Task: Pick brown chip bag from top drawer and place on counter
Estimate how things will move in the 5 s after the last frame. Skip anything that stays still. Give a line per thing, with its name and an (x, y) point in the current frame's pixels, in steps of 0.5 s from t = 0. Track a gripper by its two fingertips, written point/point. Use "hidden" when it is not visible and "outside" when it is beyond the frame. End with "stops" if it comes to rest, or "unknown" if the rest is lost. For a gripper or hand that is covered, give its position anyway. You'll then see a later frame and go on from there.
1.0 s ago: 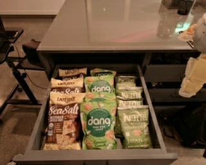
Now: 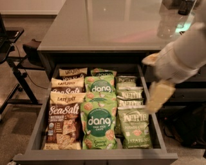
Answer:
robot gripper with yellow fingers: (149, 112)/(143, 62) (113, 120)/(112, 74) (88, 122)/(90, 79) (74, 125)/(76, 82) (63, 128)/(66, 86) (56, 131)/(59, 89) (57, 131)/(61, 91) (59, 131)/(64, 93) (61, 132)/(65, 95) (62, 129)/(65, 102) (62, 126)/(65, 108)

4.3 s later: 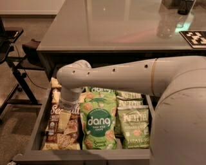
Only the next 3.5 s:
brown Late July sea salt chip bag: (64, 121) (63, 122) (63, 124) (63, 126) (60, 122) (79, 101) (97, 83) (110, 72)
robot gripper with yellow fingers: (61, 130)/(65, 100) (62, 127)/(65, 106) (62, 124)/(65, 112) (61, 122)/(63, 116) (56, 115)/(59, 111) (79, 93)/(82, 89) (102, 73)/(105, 69) (118, 61)/(121, 56)

